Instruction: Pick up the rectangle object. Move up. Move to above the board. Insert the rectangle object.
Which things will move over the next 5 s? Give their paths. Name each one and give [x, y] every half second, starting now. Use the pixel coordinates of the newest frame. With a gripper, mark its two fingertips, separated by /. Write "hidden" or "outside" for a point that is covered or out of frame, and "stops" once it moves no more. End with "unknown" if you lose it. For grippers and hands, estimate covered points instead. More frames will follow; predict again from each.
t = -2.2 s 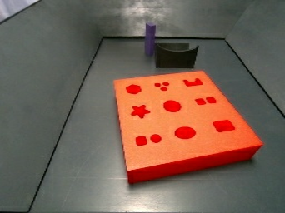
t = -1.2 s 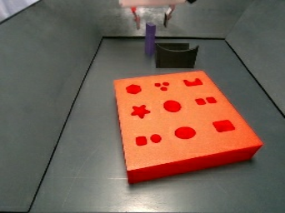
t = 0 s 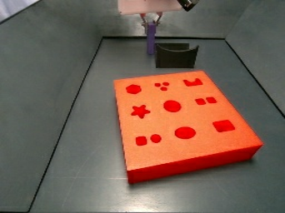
purple rectangular block: [151, 39] [154, 28] [158, 17] hidden hidden hidden hidden hidden [136, 1] [146, 2] [170, 11]
gripper: [157, 32]/[146, 34] [157, 28]/[146, 29] [161, 13]/[150, 14] outside outside outside outside outside outside outside outside

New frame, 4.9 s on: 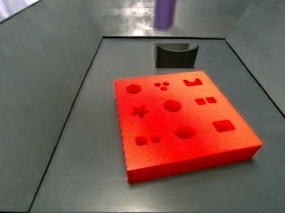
purple rectangular block: [165, 7] [189, 29] [205, 51] [219, 74] [227, 82] [235, 90] [237, 97] [235, 102] [231, 102] [226, 102] [229, 103]
gripper: outside [212, 15]/[181, 10] [227, 39]/[198, 32] [240, 70]/[215, 60] [247, 90]/[227, 77] [255, 99]/[239, 85] [252, 105]/[237, 91] [249, 107]/[234, 93] [241, 110]/[228, 95] [233, 111]/[220, 96] [233, 114]/[221, 99]

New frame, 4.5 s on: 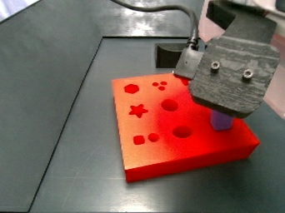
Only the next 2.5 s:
purple rectangular block: [226, 102] [229, 103] [232, 103] [235, 105] [240, 112] hidden
red board with shaped holes: [177, 121] [180, 121] [182, 121] [185, 120] [191, 120] [188, 121]
gripper: [233, 111]/[220, 96] [233, 114]/[221, 99] [235, 115]/[224, 99] [248, 118]/[237, 104] [249, 127]/[239, 112] [246, 138]/[237, 121]

